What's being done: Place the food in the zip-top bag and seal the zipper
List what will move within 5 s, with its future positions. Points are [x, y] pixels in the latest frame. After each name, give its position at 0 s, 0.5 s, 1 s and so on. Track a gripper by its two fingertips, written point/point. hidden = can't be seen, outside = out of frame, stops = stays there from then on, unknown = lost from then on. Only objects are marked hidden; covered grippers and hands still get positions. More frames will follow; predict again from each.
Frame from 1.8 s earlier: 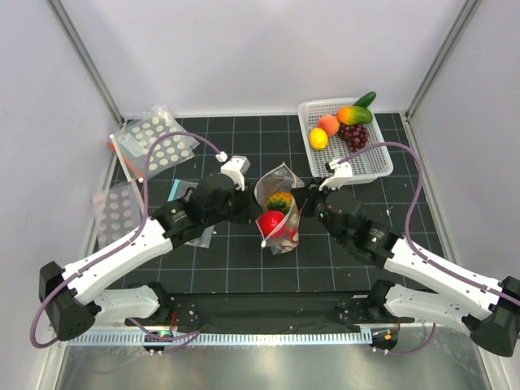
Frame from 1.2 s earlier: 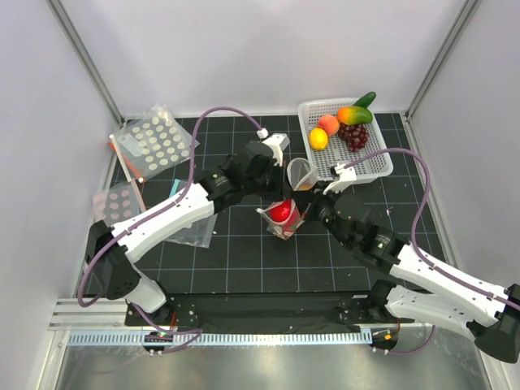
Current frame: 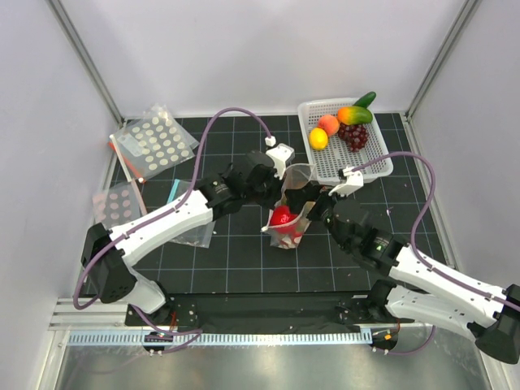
clear dotted zip-top bag: [289, 208] [290, 209] [291, 210] [295, 204] [301, 201] [306, 200] [307, 201] [309, 203] [306, 204] [301, 206] [300, 211]
red apple: [282, 219] [282, 220] [281, 220] [283, 215] [289, 212] [295, 212] [294, 210] [291, 205] [286, 205] [282, 208] [282, 211]
small toy pineapple: [296, 201] [297, 202] [298, 204] [303, 202] [309, 199] [312, 199] [313, 200] [316, 202] [313, 206] [310, 210] [310, 212]
robot's left gripper: [281, 196]/[281, 196] [280, 193]/[280, 194] [279, 193]/[279, 193] [277, 193]/[278, 194] [263, 189]/[280, 200] [260, 206]/[274, 222] [273, 211]/[279, 220] [275, 211]/[275, 211] [269, 203]/[269, 204] [268, 203]/[268, 203] [269, 209]/[269, 209]
robot's right gripper: [287, 190]/[313, 192] [295, 186]/[321, 191] [304, 174]/[333, 173] [310, 175]/[321, 173] [325, 172]/[326, 172] [328, 172]/[329, 172] [326, 172]/[327, 172] [332, 174]/[333, 174] [337, 173]/[353, 175] [317, 173]/[329, 169] [279, 197]/[285, 182]

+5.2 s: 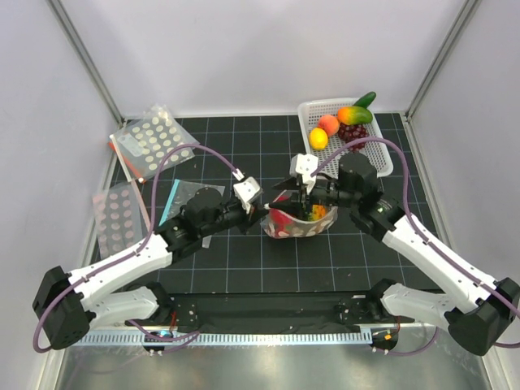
clear dotted zip-top bag: [300, 213] [293, 218] [294, 219] [294, 219] [294, 220] [291, 219] [287, 217] [263, 212] [238, 207] [244, 203] [249, 193]
red apple: [282, 212] [280, 217] [282, 218] [282, 218] [280, 219] [276, 215] [270, 208] [246, 201] [222, 194] [227, 186] [241, 170]
small toy pineapple: [311, 212] [306, 215] [307, 216] [306, 217] [304, 219] [302, 220] [298, 220] [274, 218] [249, 215] [255, 212] [257, 211]
robot's left gripper: [268, 210]/[268, 210] [268, 211]/[268, 211] [267, 211]/[267, 211] [267, 209]/[270, 213] [266, 210]/[266, 211] [262, 206]/[262, 206] [247, 194]/[247, 195] [212, 185]/[213, 185] [193, 187]/[193, 187] [199, 188]/[214, 189] [210, 185]/[234, 195]
robot's right gripper: [270, 204]/[273, 186] [266, 212]/[266, 201] [265, 209]/[266, 205] [265, 208]/[265, 204] [265, 209]/[265, 205] [265, 207]/[266, 203] [270, 203]/[271, 200] [275, 199]/[277, 196] [286, 195]/[288, 192] [288, 194]/[290, 190] [285, 198]/[287, 195]

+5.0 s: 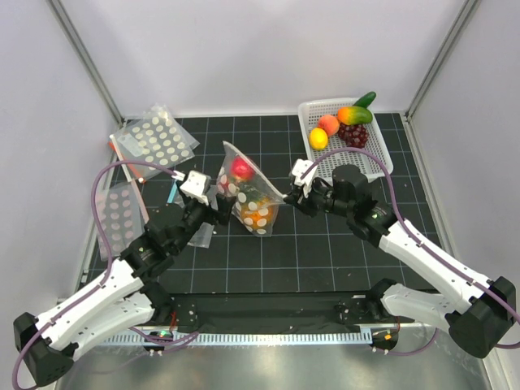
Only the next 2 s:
clear dotted zip-top bag: [249, 192] [252, 193] [262, 189] [284, 187] [284, 187]
red apple: [242, 168] [250, 168] [262, 164] [279, 167] [279, 167]
small toy pineapple: [257, 211] [257, 214] [261, 209] [276, 198] [276, 197]
robot's left gripper: [210, 185]/[235, 196] [210, 184]/[240, 192] [198, 185]/[227, 184] [191, 186]/[221, 183] [192, 187]/[221, 183]
robot's right gripper: [284, 199]/[286, 195] [275, 208]/[276, 205] [290, 176]/[317, 164] [342, 155]/[372, 167] [349, 178]/[376, 191]

